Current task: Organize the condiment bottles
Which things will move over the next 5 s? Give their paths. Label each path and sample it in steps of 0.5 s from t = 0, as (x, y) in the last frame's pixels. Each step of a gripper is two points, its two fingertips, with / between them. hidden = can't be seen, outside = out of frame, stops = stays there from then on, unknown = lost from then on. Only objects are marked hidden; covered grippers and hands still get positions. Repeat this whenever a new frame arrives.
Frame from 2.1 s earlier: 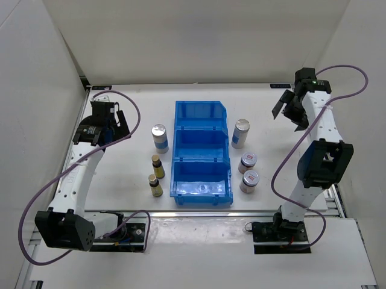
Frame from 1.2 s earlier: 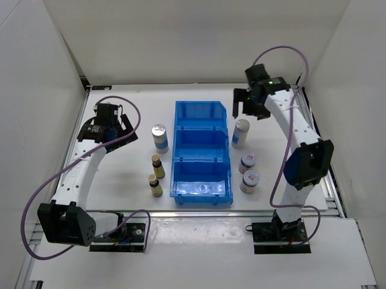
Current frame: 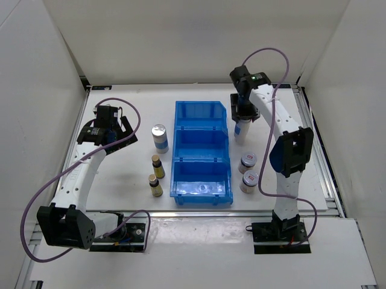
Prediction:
silver-lidded shaker with blue label: (242, 129) (230, 116) (219, 113) (220, 114) (220, 115) (218, 116) stops
silver-lidded shaker with blue label: (160, 138) (160, 138) (160, 138) (160, 138) (160, 138) (160, 138) (160, 138) (157, 126) (155, 90) (192, 96) (188, 110)
robot's left gripper: (113, 150)/(133, 141) (114, 150)/(133, 142) (115, 151)/(135, 143) (116, 151)/(135, 143) (117, 151)/(136, 144) (120, 141)/(139, 134) (147, 124)/(166, 121) (153, 134)/(167, 132) (146, 81)/(161, 78) (188, 98)/(202, 98) (178, 108)/(192, 107)
robot's right gripper: (238, 122)/(252, 121) (227, 99)/(240, 100) (215, 113)/(228, 113) (217, 115)/(230, 115) (211, 113)/(231, 114) (235, 88)/(256, 95) (262, 103)/(282, 114) (265, 102)/(285, 113) stops

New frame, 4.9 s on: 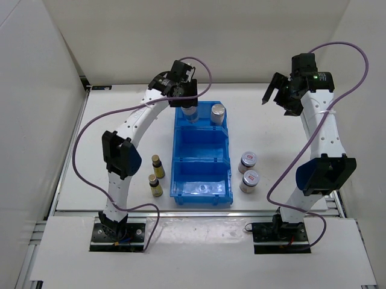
short jar with red-marked lid: (247, 163) (247, 163) (247, 163) (247, 163) (247, 163) (247, 163) (239, 157) (223, 146) (212, 139) (214, 144) (215, 145)
robot's left gripper: (182, 106)/(195, 105) (178, 110)/(190, 108) (177, 108)/(195, 105) (142, 114)/(163, 111) (134, 141)/(156, 141) (135, 147)/(156, 150) (129, 146)/(151, 148) (126, 146)/(148, 148) stops
robot's right gripper: (264, 103)/(285, 113) (265, 103)/(285, 113) (266, 107)/(287, 117) (252, 139)/(273, 145) (238, 158)/(259, 161) (241, 162)/(256, 164) (242, 147)/(257, 147) (213, 130)/(228, 128) (207, 139)/(220, 136) (209, 148)/(223, 144) (223, 144)/(245, 141)

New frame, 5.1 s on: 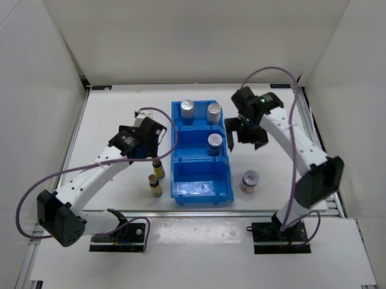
short jar with red-marked lid: (249, 181) (249, 181) (249, 178) (243, 152) (219, 126) (197, 139) (197, 146) stops
robot's left gripper: (125, 148)/(147, 149) (125, 149)/(147, 151) (124, 151)/(146, 153) (124, 151)/(146, 153) (124, 151)/(146, 153) (124, 150)/(146, 153) (125, 151)/(147, 154) (125, 150)/(147, 154) (135, 149)/(157, 153) (143, 152)/(163, 155) (148, 157)/(162, 158)
robot's right gripper: (231, 150)/(254, 149) (242, 182)/(265, 183) (243, 184)/(258, 185) (241, 154)/(256, 154) (200, 124)/(215, 120) (196, 140)/(208, 135) (192, 151)/(204, 146) (187, 141)/(206, 136) (204, 104)/(223, 106) (208, 107)/(227, 110) (214, 106)/(233, 111)

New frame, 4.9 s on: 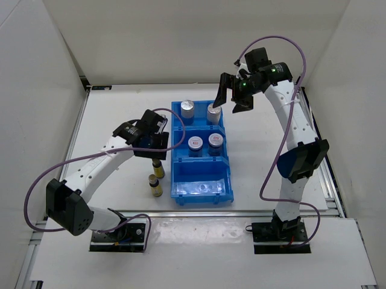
small yellow-labelled bottle: (158, 166) (158, 167) (173, 153) (199, 146) (213, 156) (223, 156) (212, 177) (209, 180) (211, 178) (214, 174) (212, 176)
robot's left gripper: (148, 156)/(163, 158) (153, 158)/(160, 159) (158, 130)/(165, 131) (201, 138)/(207, 143) (213, 142)/(218, 147) (223, 141)/(229, 146) (214, 164)/(220, 169) (213, 166)/(218, 170) (215, 164)/(221, 168) (217, 162)/(222, 166) (214, 164)/(220, 168)
robot's right gripper: (214, 106)/(232, 111) (218, 104)/(236, 110) (221, 105)/(238, 111) (224, 110)/(241, 117) (240, 121)/(259, 130) (241, 123)/(261, 131) (243, 126)/(263, 134) (244, 130)/(264, 138) (245, 131)/(266, 140) stops

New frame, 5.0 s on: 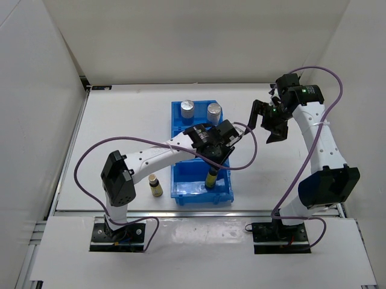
small yellow-labelled bottle: (155, 185) (155, 185) (155, 185) (155, 185) (155, 185) (155, 185) (160, 167) (174, 139) (183, 164) (187, 178) (187, 180)
robot's left gripper: (214, 164)/(220, 168) (213, 159)/(222, 167) (171, 127)/(195, 133) (153, 168)/(175, 168) (142, 182)/(161, 180) (146, 182)/(158, 181) (150, 174)/(157, 174) (168, 129)/(177, 130) (185, 159)/(192, 162) (182, 173)/(189, 176) (179, 169)/(197, 178)

